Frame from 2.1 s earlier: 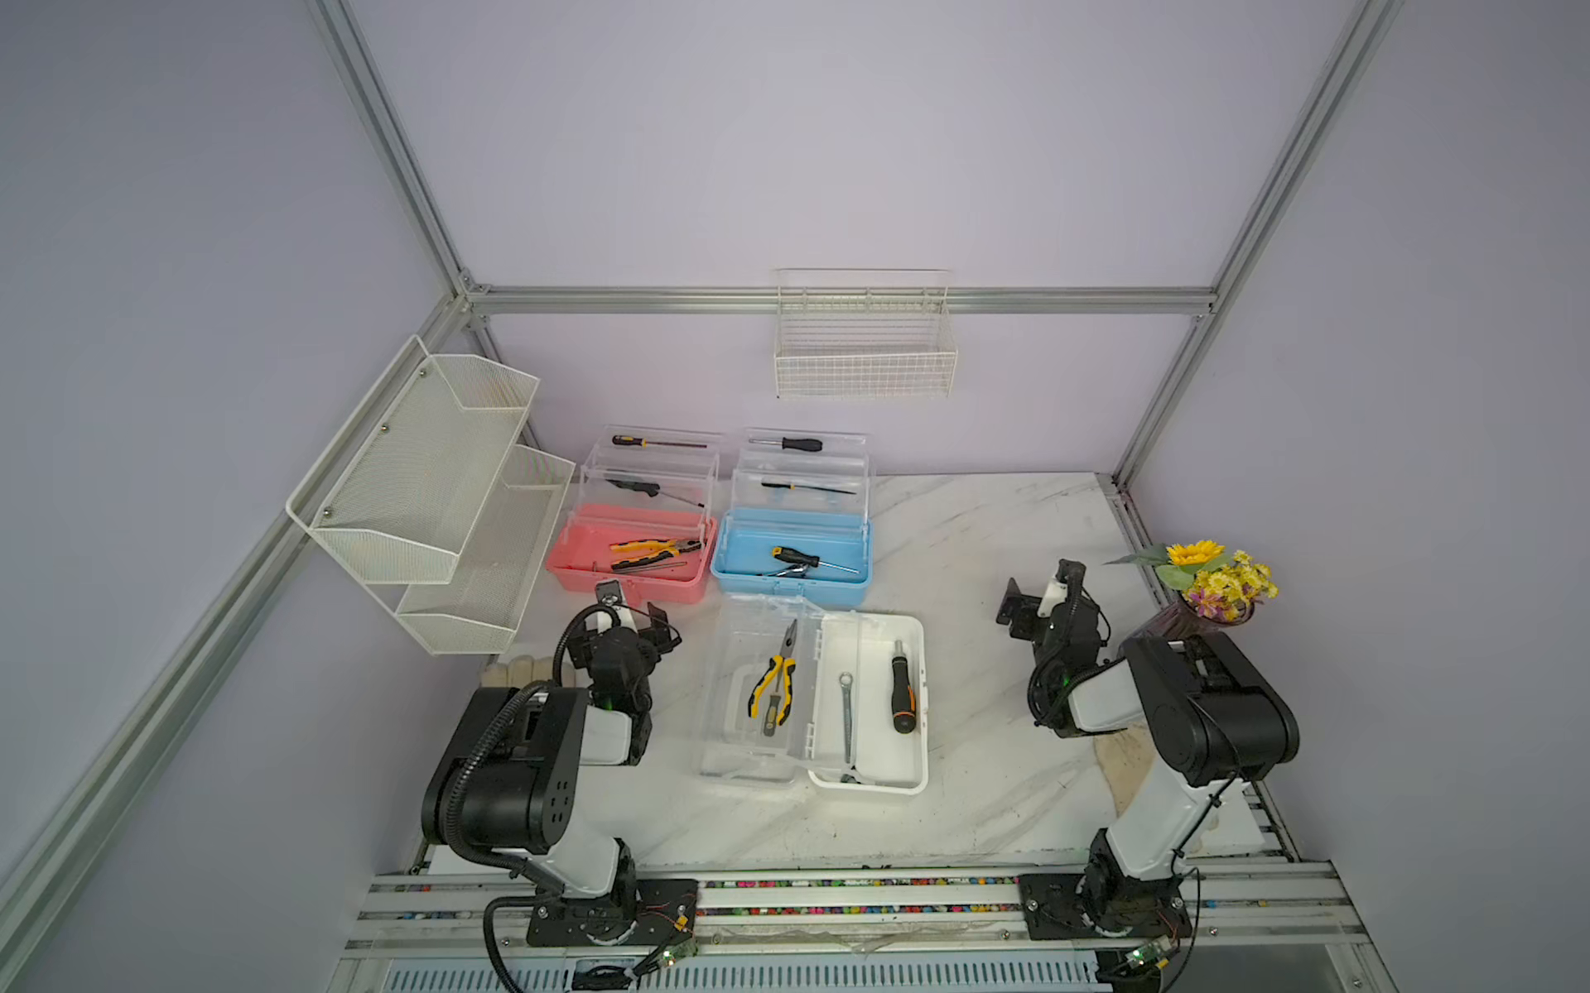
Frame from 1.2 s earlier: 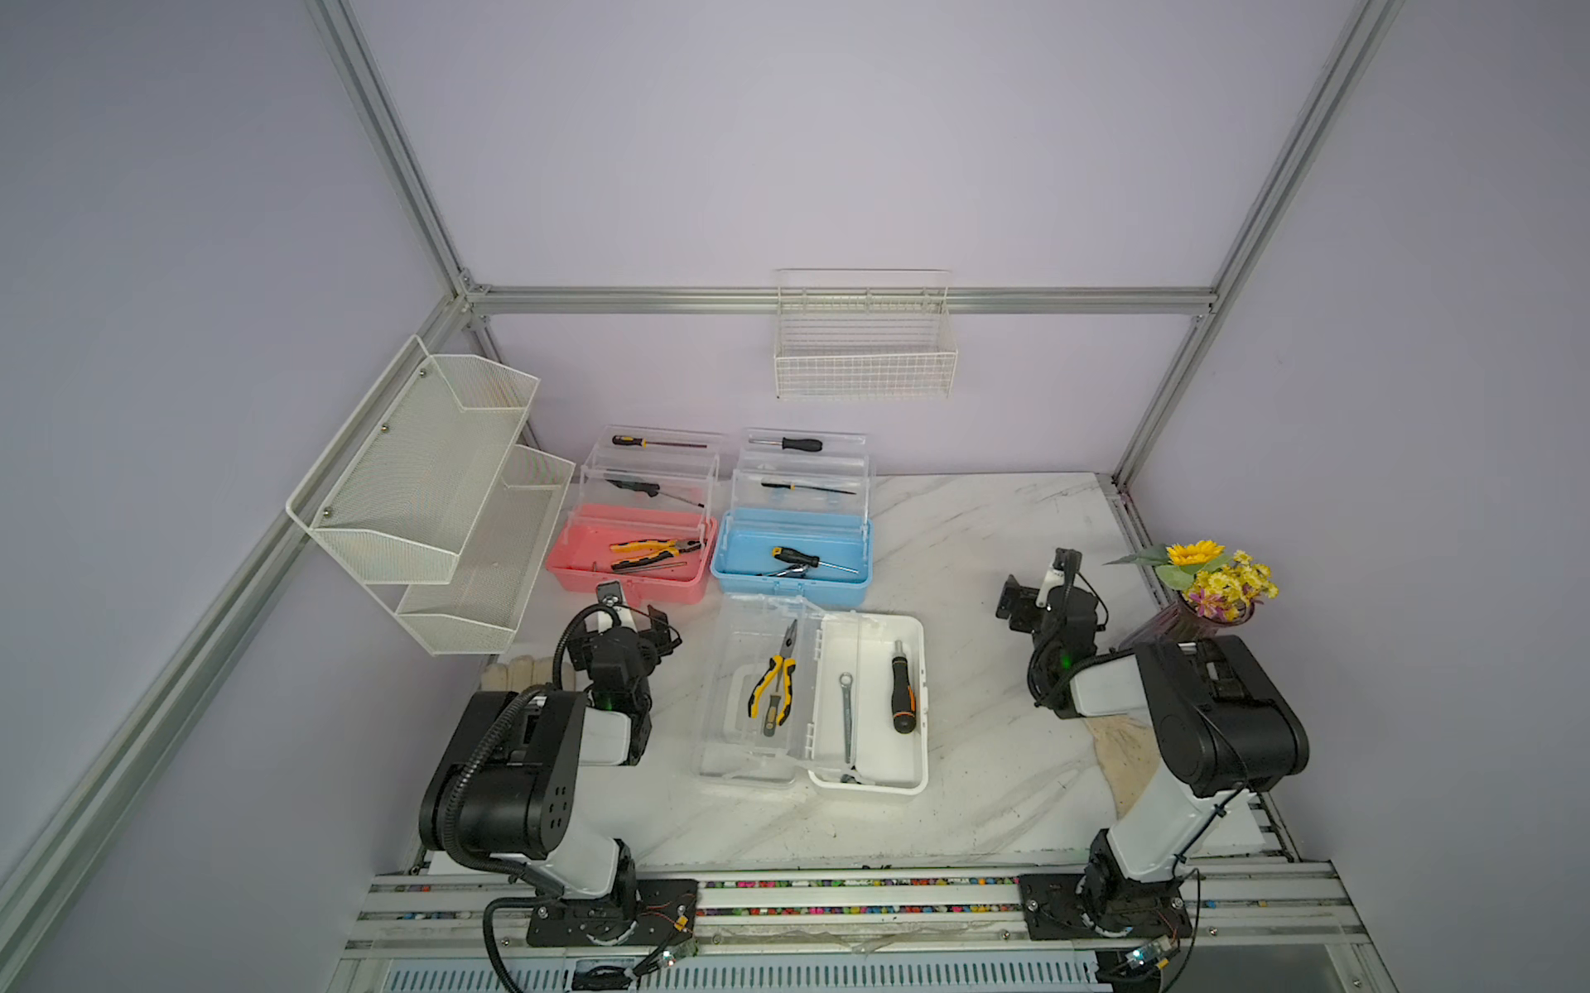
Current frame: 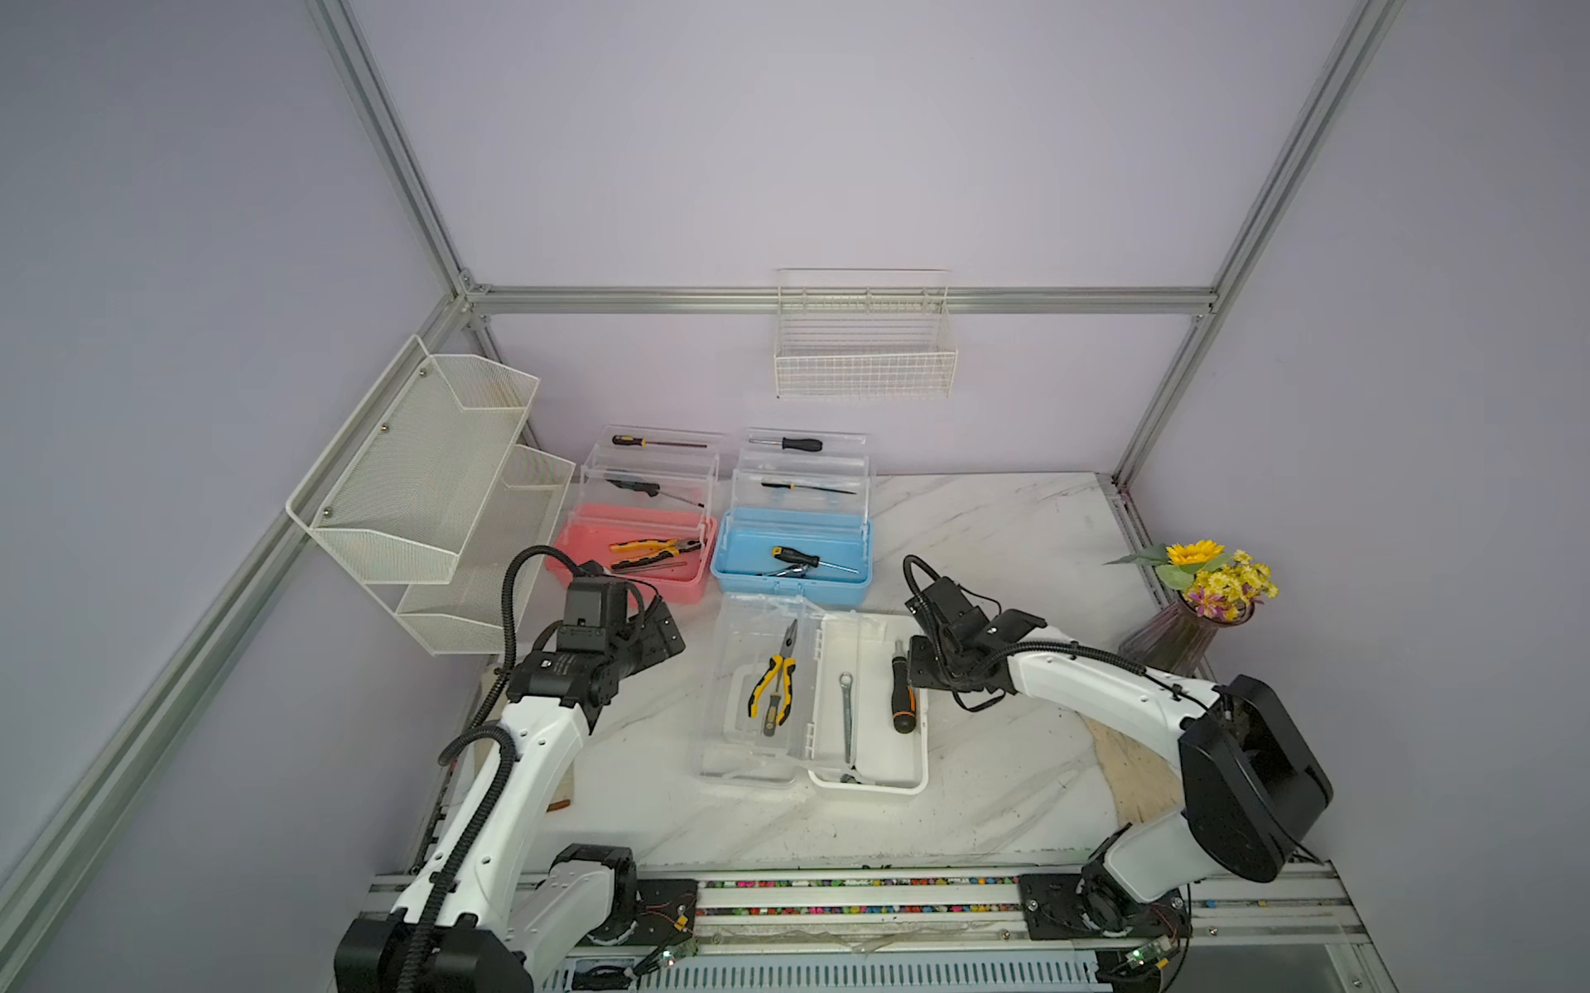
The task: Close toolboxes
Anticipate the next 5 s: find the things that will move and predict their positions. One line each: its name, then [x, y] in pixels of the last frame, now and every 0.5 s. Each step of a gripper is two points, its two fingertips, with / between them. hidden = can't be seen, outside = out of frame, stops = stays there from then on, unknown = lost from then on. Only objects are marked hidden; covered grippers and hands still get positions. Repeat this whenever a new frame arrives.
white toolbox with clear lid: [815, 695] [836, 687] [848, 685] [857, 683] [855, 682] [844, 677] [858, 673] [871, 675] [873, 681] [864, 688] [862, 688]
robot's left gripper: [614, 649]/[671, 623] [650, 674]/[695, 653] [712, 715]/[747, 700] [734, 719]/[750, 712] [743, 710]/[747, 709] [731, 691]/[735, 690] [758, 654]/[761, 656] [783, 644]/[786, 645] [879, 644]/[911, 655] [870, 631]/[920, 646] [807, 632]/[875, 645]
robot's right gripper: [914, 667]/[939, 670] [935, 652]/[948, 656] [925, 645]/[955, 653] [927, 649]/[952, 655] [938, 650]/[951, 652] [935, 658]/[943, 658] [933, 659]/[941, 660] [930, 660]/[940, 661] [910, 664]/[926, 667] [917, 663]/[946, 667] [939, 648]/[976, 654]

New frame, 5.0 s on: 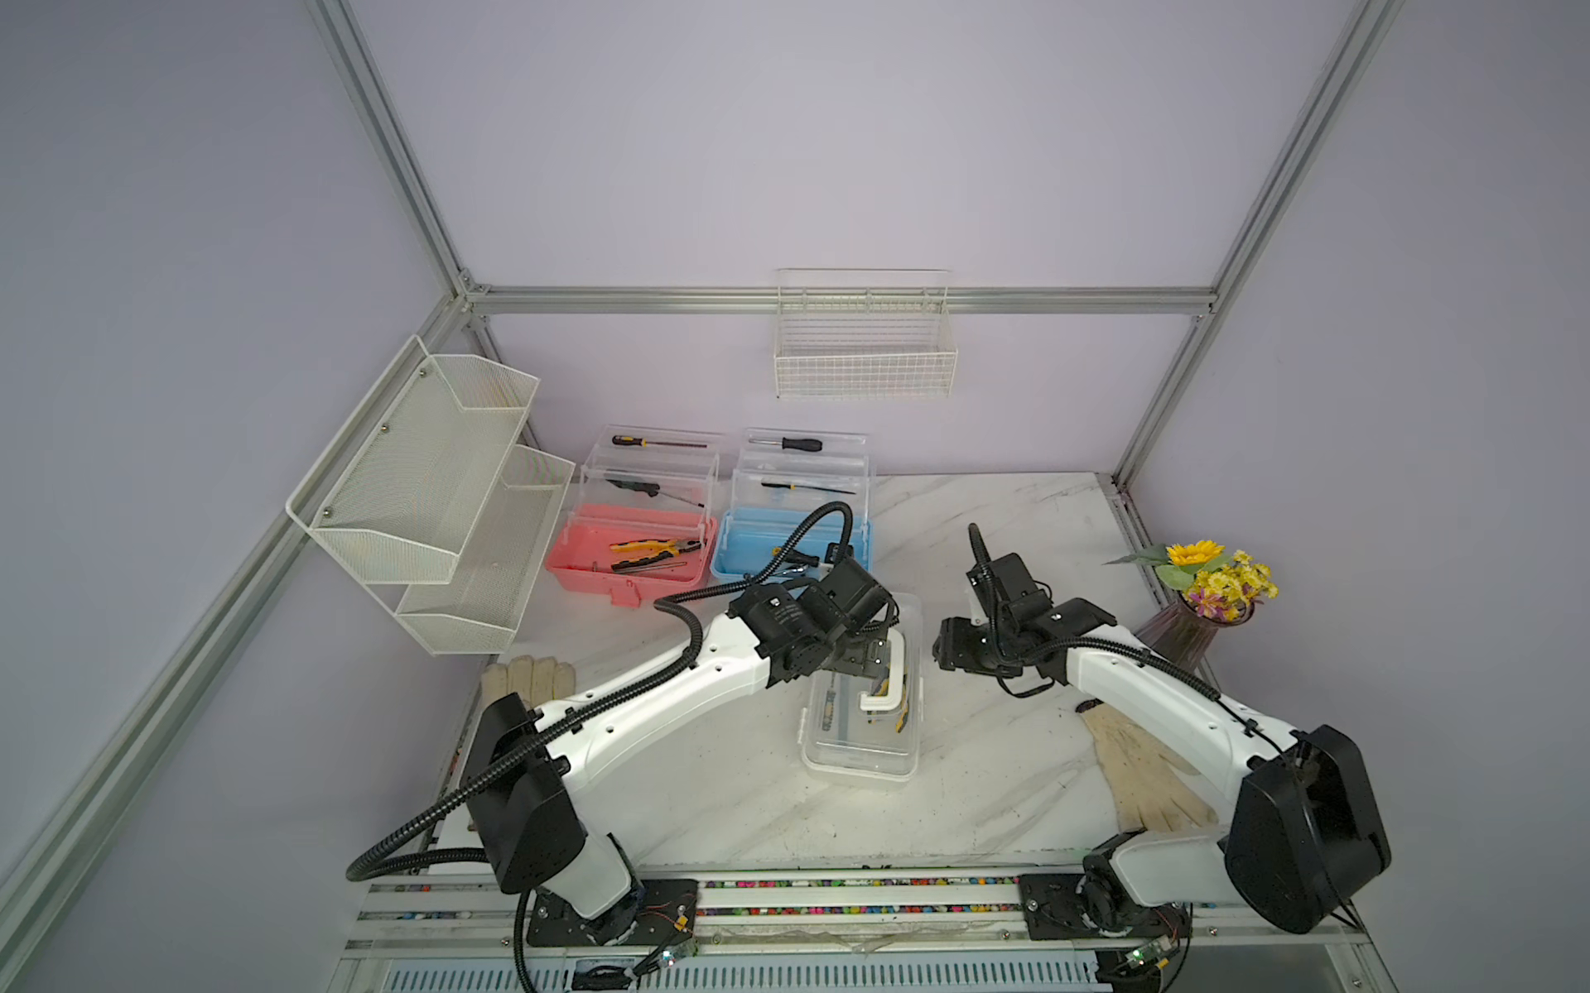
white toolbox with clear lid: [862, 688] [860, 688] [855, 685] [821, 681] [808, 667] [798, 659] [790, 653] [788, 653] [790, 654] [793, 655] [800, 663]
robot's left gripper: [805, 631]/[873, 644] [810, 646]/[874, 656] [806, 652]/[867, 653] [773, 653]/[820, 643] [761, 652]/[808, 640] [747, 645]/[786, 630] [746, 644]/[783, 629] [747, 644]/[782, 629] [746, 643]/[781, 628] [751, 642]/[790, 628] [758, 649]/[809, 632]
robot's right gripper: [937, 649]/[974, 655] [945, 652]/[984, 660] [929, 664]/[967, 676] [913, 674]/[943, 690] [898, 667]/[924, 683] [874, 669]/[897, 684] [850, 660]/[869, 674] [838, 657]/[852, 673] [847, 653]/[863, 667] stops

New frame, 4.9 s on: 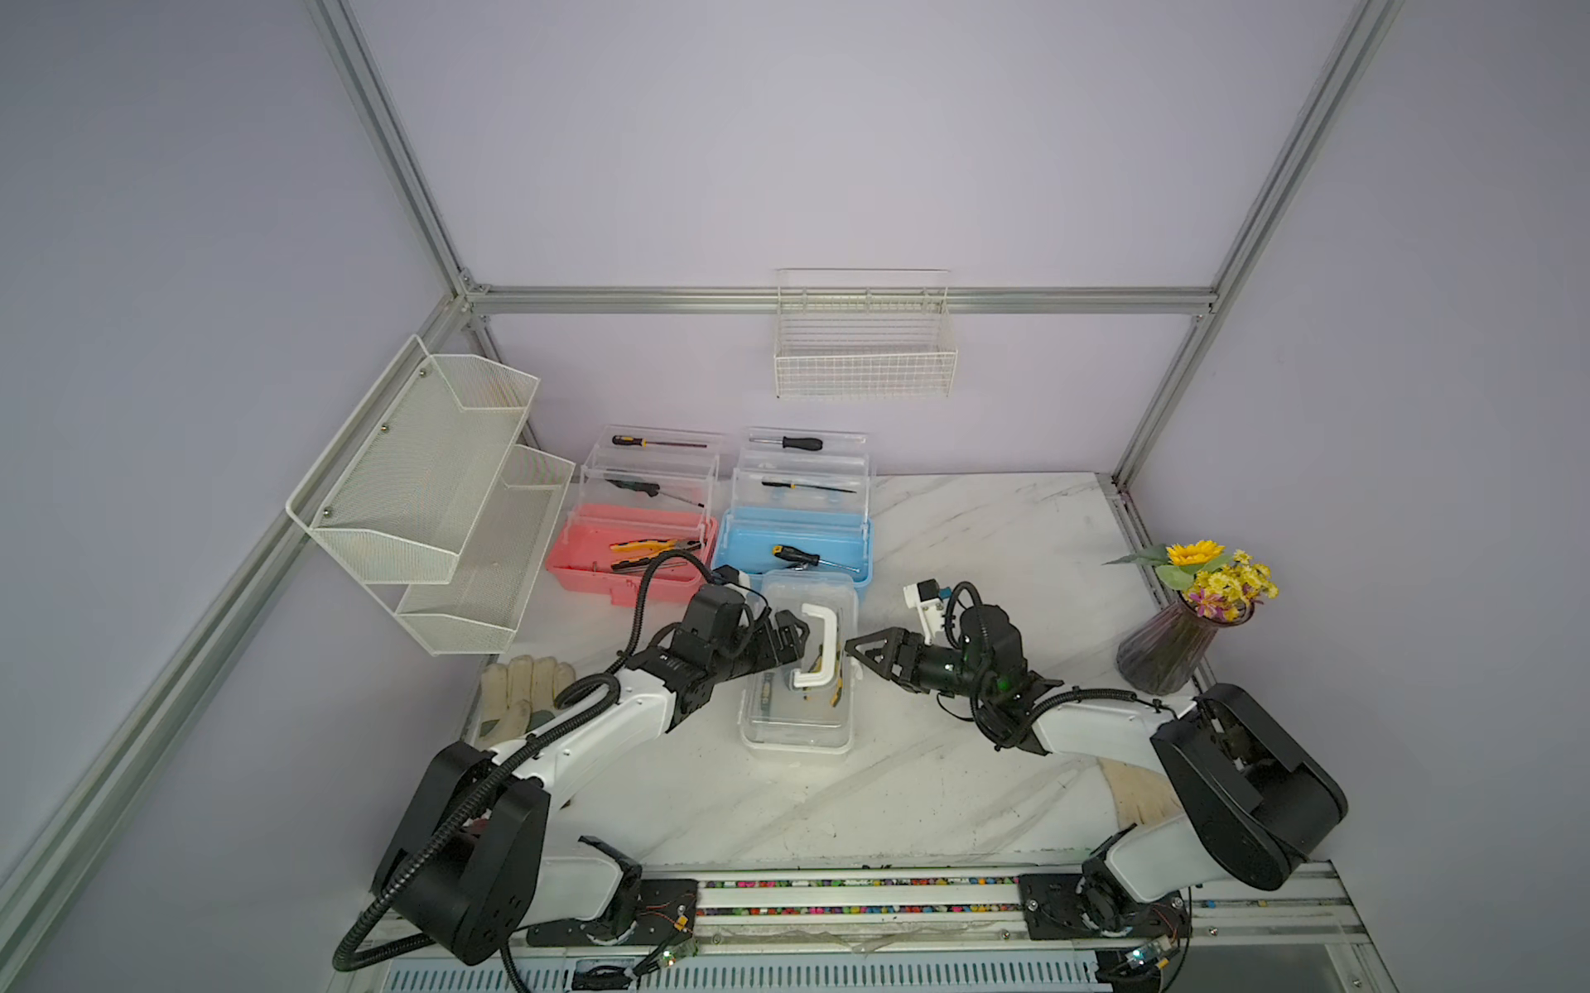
robot's right gripper: [846, 647]/[864, 658] [849, 651]/[865, 659] [855, 649]/[868, 655] [856, 641]/[868, 646] [857, 652]/[869, 657] [858, 658]/[869, 662] [855, 660]/[863, 664] [857, 653]/[865, 656] [876, 638]/[893, 646] [888, 653]/[896, 657] [876, 658]/[882, 661]

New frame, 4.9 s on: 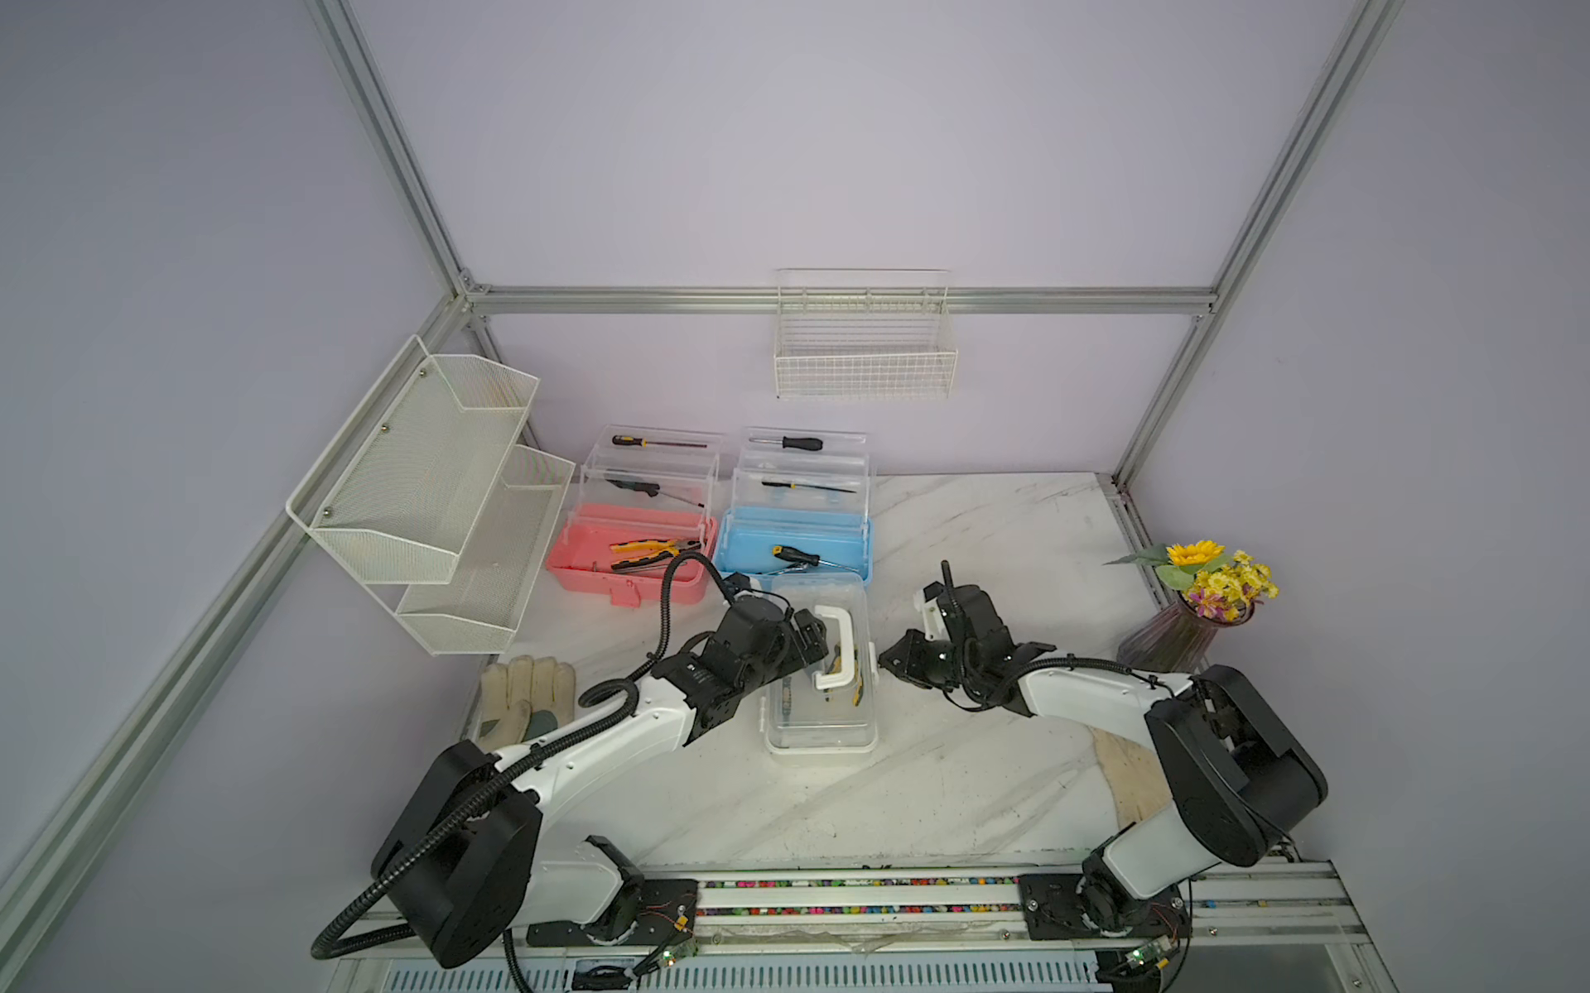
white toolbox with clear lid: [817, 665] [812, 663] [818, 663] [831, 664] [851, 671] [851, 665] [891, 649] [923, 600] [949, 543] [948, 525] [945, 518]
robot's left gripper: [775, 653]/[826, 628] [773, 647]/[825, 622] [779, 636]/[828, 609] [796, 646]/[844, 617] [805, 634]/[856, 611] [779, 619]/[833, 601] [770, 616]/[824, 598] [760, 619]/[815, 601] [734, 625]/[791, 608] [733, 629]/[790, 614] [721, 633]/[779, 617]
robot's right gripper: [877, 659]/[883, 662] [873, 658]/[877, 662] [863, 681]/[867, 684] [896, 637]/[924, 646] [881, 647]/[916, 649] [872, 652]/[906, 653] [900, 637]/[928, 640] [1013, 606]/[1041, 613] [982, 523]/[1006, 526] [960, 498]/[998, 499] [862, 510]/[900, 502]

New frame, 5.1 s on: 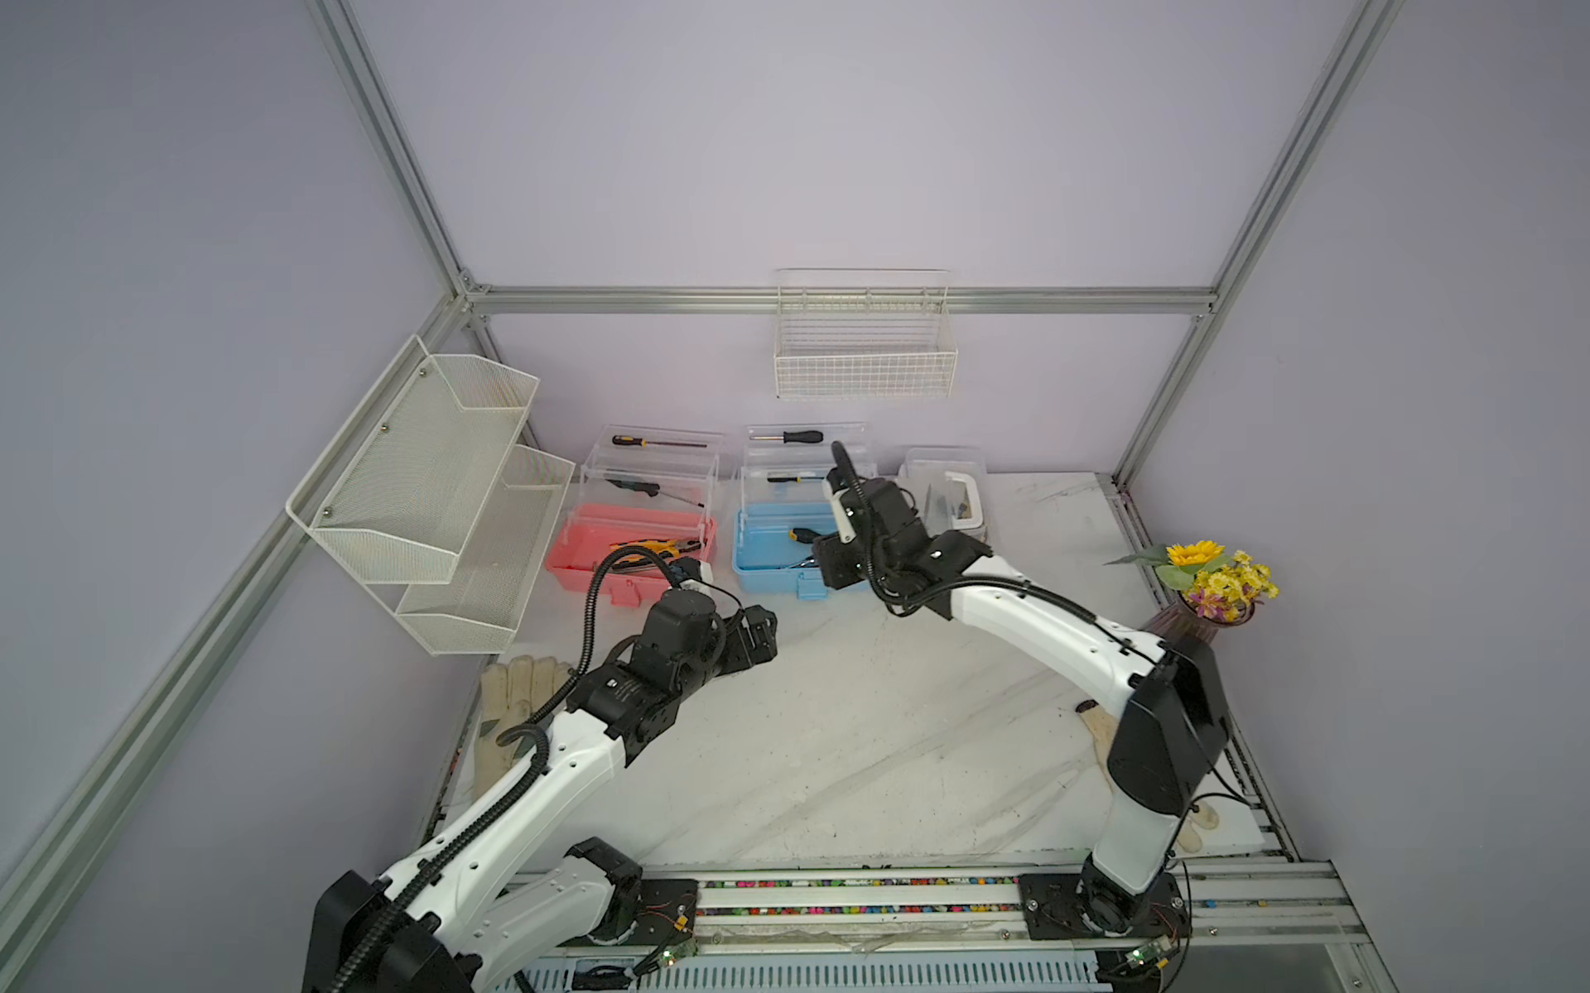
blue toolbox with clear lid: [810, 511] [810, 511] [813, 534] [819, 571] [825, 608] [827, 611] [827, 611] [811, 619] [816, 665] [842, 670] [842, 670]
robot's left gripper: [716, 632]/[774, 617] [708, 635]/[766, 621] [711, 637]/[769, 625] [708, 641]/[766, 629] [703, 638]/[761, 625] [702, 634]/[761, 619] [704, 628]/[763, 613] [700, 624]/[759, 609] [686, 628]/[746, 612] [659, 666]/[714, 638] [673, 723]/[713, 687]
robot's right gripper: [817, 549]/[852, 537] [752, 595]/[786, 571] [736, 577]/[768, 547] [753, 613]/[771, 586] [817, 707]/[829, 673] [886, 641]/[930, 636] [884, 660]/[923, 669] [876, 657]/[900, 665] [919, 656]/[938, 659] [939, 631]/[980, 640] [945, 699]/[980, 707]

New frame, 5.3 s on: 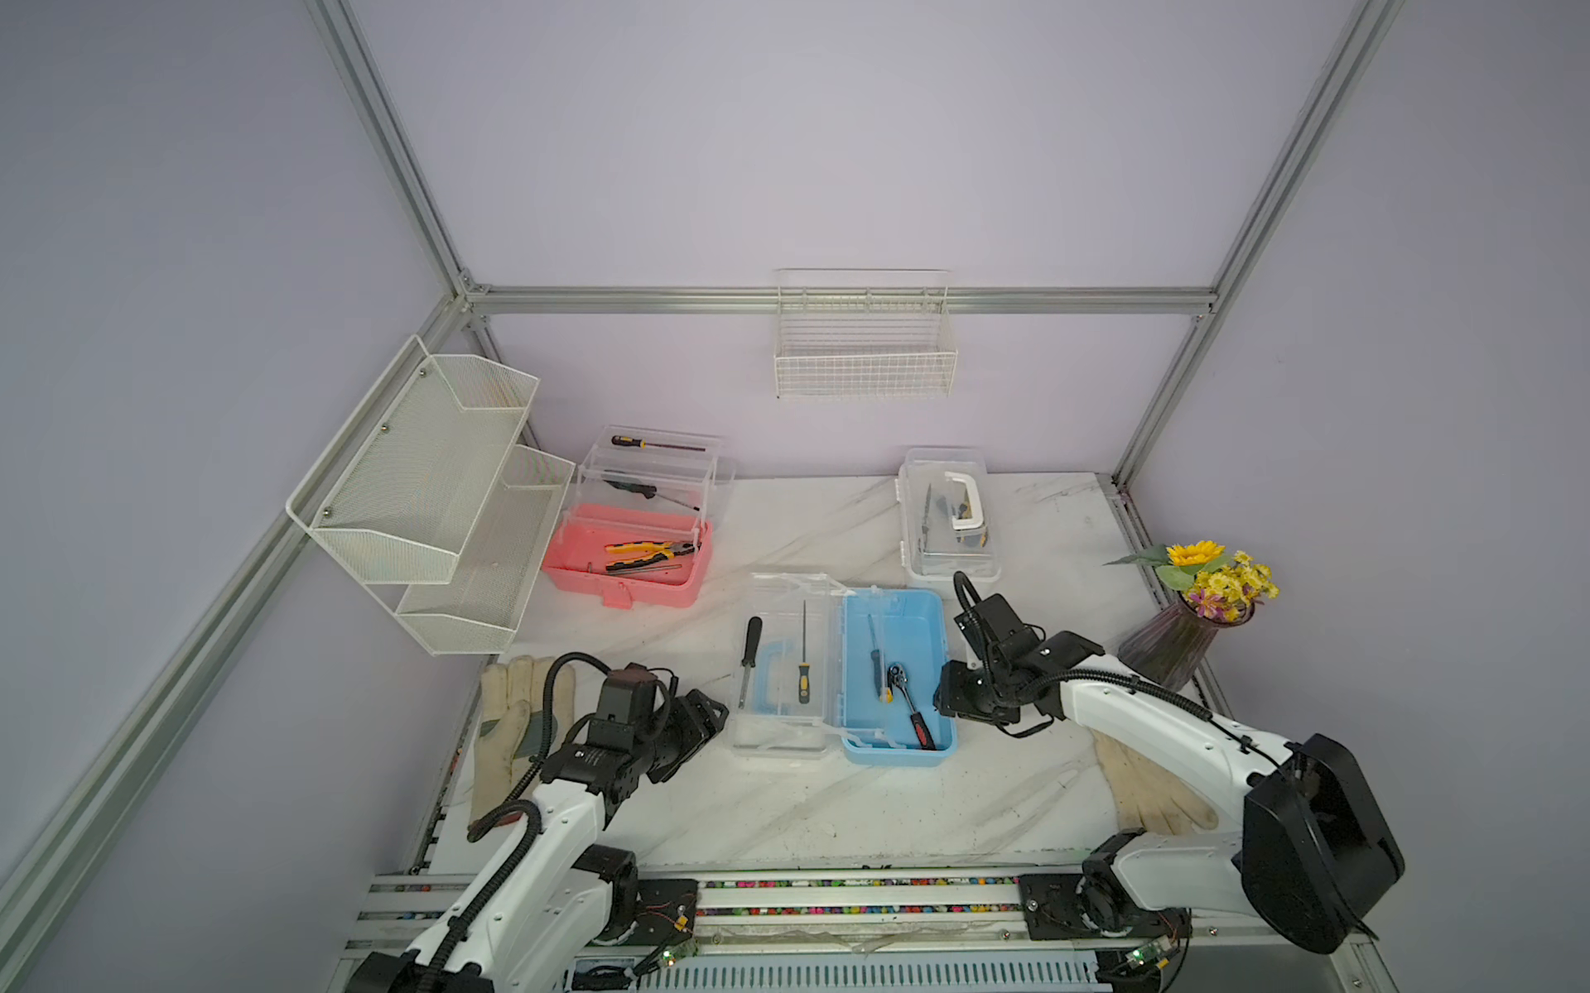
robot's left gripper: [694, 740]/[726, 709] [721, 732]/[739, 716] [729, 718]/[733, 715] [711, 712]/[714, 710] [708, 685]/[711, 685] [734, 656]/[737, 657] [814, 639]/[850, 646] [830, 639]/[882, 648] [762, 627]/[830, 627] stops
robot's right gripper: [935, 700]/[967, 706] [931, 701]/[953, 705] [933, 705]/[946, 707] [920, 697]/[928, 697] [905, 691]/[913, 691] [894, 689]/[902, 688] [870, 687]/[881, 687] [867, 686]/[895, 686] [906, 659]/[938, 663] [890, 660]/[923, 669] [880, 662]/[910, 674]

